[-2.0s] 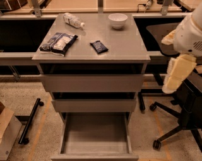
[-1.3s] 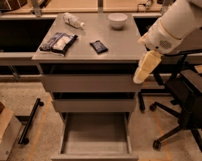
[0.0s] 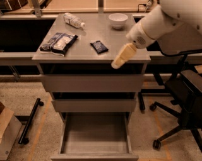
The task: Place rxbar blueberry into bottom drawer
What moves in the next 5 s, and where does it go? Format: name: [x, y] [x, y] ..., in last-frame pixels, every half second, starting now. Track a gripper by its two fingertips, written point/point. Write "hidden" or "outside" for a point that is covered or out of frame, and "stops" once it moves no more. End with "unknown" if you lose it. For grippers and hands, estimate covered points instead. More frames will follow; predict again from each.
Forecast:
robot gripper with yellow fingers: [115, 66]/[127, 36] [111, 61]/[125, 34] [107, 58]/[123, 34] [104, 56]/[120, 35] [98, 51]/[115, 33] [95, 50]/[112, 34] [92, 50]/[108, 36] [91, 50]/[106, 37] [93, 48]/[104, 39] [96, 45]/[102, 39] [97, 44]/[102, 39]

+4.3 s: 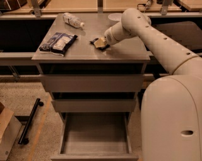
dark blue rxbar snack bar: [100, 44] [100, 44] [101, 38] [102, 31] [102, 34] [104, 47] [105, 61] [102, 70] [99, 74] [100, 91] [101, 105]
robot gripper with yellow fingers: [96, 45]/[102, 39] [97, 44]/[102, 39] [98, 39]/[102, 34] [99, 33]/[102, 28] [100, 36]/[103, 31] [101, 50]/[104, 44] [102, 64]/[104, 58] [100, 73]/[103, 67] [97, 76]/[100, 71] [98, 93]/[100, 88] [99, 107]/[101, 102]

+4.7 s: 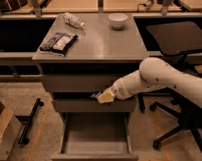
dark blue rxbar snack bar: [101, 98] [102, 108] [102, 112] [98, 113] [97, 115] [96, 116] [96, 119] [97, 123] [98, 125] [98, 127] [98, 128]
robot gripper with yellow fingers: [98, 100]/[101, 95] [100, 111]/[102, 106] [100, 114]/[102, 110] [96, 116]/[98, 111] [94, 117]/[97, 112] [94, 118]/[96, 114] [94, 120]/[97, 117] [95, 125]/[97, 121] [96, 127]/[98, 123] [96, 129]/[98, 125] [96, 130]/[98, 126]

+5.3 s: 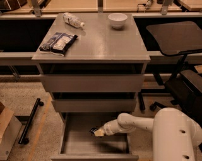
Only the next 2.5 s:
dark blue rxbar snack bar: [96, 132] [99, 137] [104, 140] [108, 141] [109, 142] [110, 146]
robot gripper with yellow fingers: [95, 134]/[97, 130] [98, 138]/[100, 135] [102, 142]/[104, 138] [106, 143]/[108, 139] [108, 144]/[110, 141] [105, 146]/[111, 141]

